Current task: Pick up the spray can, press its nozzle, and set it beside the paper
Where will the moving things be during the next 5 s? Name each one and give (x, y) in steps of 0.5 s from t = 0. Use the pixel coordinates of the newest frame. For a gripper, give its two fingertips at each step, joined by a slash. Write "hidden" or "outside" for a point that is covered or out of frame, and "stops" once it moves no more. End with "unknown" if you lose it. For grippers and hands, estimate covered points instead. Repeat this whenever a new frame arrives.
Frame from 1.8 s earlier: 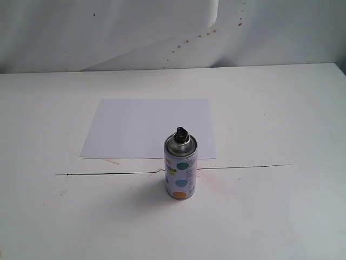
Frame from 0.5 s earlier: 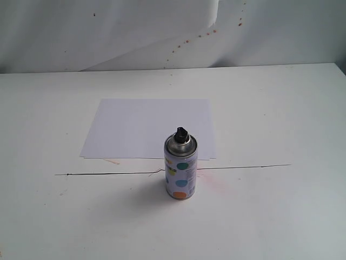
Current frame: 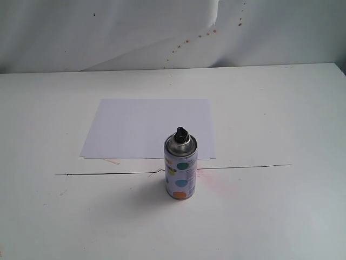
right gripper: outside outside outside (338, 123)/(344, 77) (302, 142)/(306, 99) (263, 175)/(264, 134) (224, 205)/(229, 178) (201, 195)/(223, 180) (190, 192)/(226, 172) (179, 190)/(214, 171) (168, 188)/(201, 171)

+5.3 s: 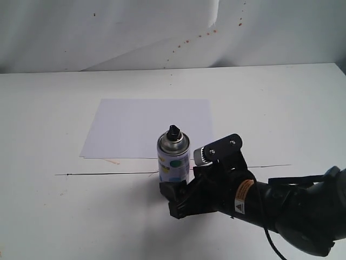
spray can with colored dots: (174, 163) (174, 163) (174, 163) (174, 163) (174, 163) (174, 163) (174, 163) (173, 163) (173, 162) (175, 148) (174, 107)
right gripper: (162, 187)/(194, 171) (163, 187)/(196, 171) (166, 187)/(198, 171) (164, 182)/(195, 166) (162, 179)/(192, 163) (159, 175)/(189, 160) (153, 170)/(185, 157) (150, 165)/(182, 154) (152, 164)/(180, 154) (154, 151)/(180, 142) (153, 114)/(179, 102)

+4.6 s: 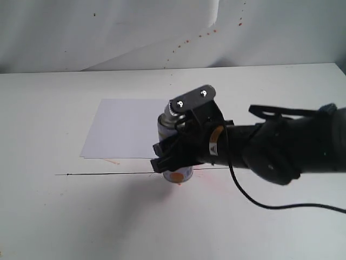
spray can with colored dots: (175, 145) (174, 98) (180, 95) (186, 103) (191, 109) (188, 106) (185, 104) (183, 105) stops
left gripper: outside outside outside outside outside outside outside outside outside (62, 52)/(61, 47) (61, 45)/(60, 40)
right gripper: (155, 148)/(181, 139) (153, 105)/(179, 93) (163, 104)/(184, 90) (176, 114)/(190, 98) (185, 122)/(195, 104) (181, 119)/(192, 101) (178, 117)/(189, 99) (177, 117)/(187, 100) stops

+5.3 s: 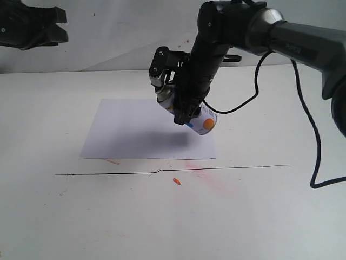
spray can with colored dots: (186, 109) (181, 111) (185, 108) (190, 105) (190, 108) (189, 111) (190, 113) (191, 113) (193, 113) (194, 110) (197, 102)
left gripper: (67, 41)/(67, 36) (118, 54)/(118, 48) (131, 59)/(132, 53) (136, 62)/(138, 56) (142, 74)/(144, 68) (148, 85)/(150, 80) (153, 93)/(154, 88) (155, 96)/(156, 91) (156, 98)/(158, 94) (153, 93)/(155, 88) (145, 76)/(147, 70)
right gripper: (179, 121)/(190, 103) (177, 125)/(185, 106) (180, 122)/(188, 104) (184, 118)/(193, 100) (184, 121)/(193, 103) (184, 124)/(193, 106) (184, 126)/(193, 107) (186, 126)/(194, 107) (187, 126)/(195, 108) (188, 123)/(197, 105) (189, 114)/(200, 96)

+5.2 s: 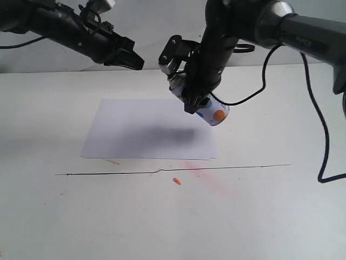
spray can with colored dots: (198, 99) (195, 81) (191, 58) (188, 44) (185, 40) (185, 39) (197, 31) (218, 24) (232, 33) (218, 51) (233, 79)
left gripper: (141, 69)/(143, 63) (95, 49)/(96, 43) (39, 65)/(38, 56) outside outside outside outside outside outside outside outside
right gripper: (189, 110)/(201, 93) (181, 92)/(200, 73) (174, 68)/(197, 51) (170, 52)/(194, 38) (167, 48)/(191, 34) (166, 47)/(191, 33) (177, 35)/(201, 24) (195, 24)/(220, 17) (207, 46)/(234, 33) (199, 61)/(223, 50) (215, 85)/(238, 76)

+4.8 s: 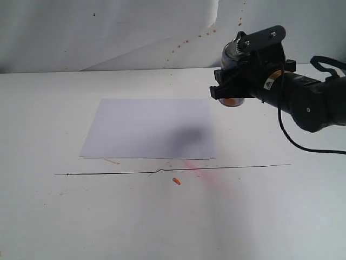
spray can with colored dots: (233, 71) (232, 89) (231, 104) stops
right gripper: (215, 79)/(238, 69) (215, 95)/(238, 86) (215, 107)/(238, 100) (216, 108)/(238, 100) (212, 109)/(240, 100) (219, 110)/(244, 99) (235, 109)/(249, 99) (283, 100)/(287, 78) (330, 90)/(325, 57) outside outside

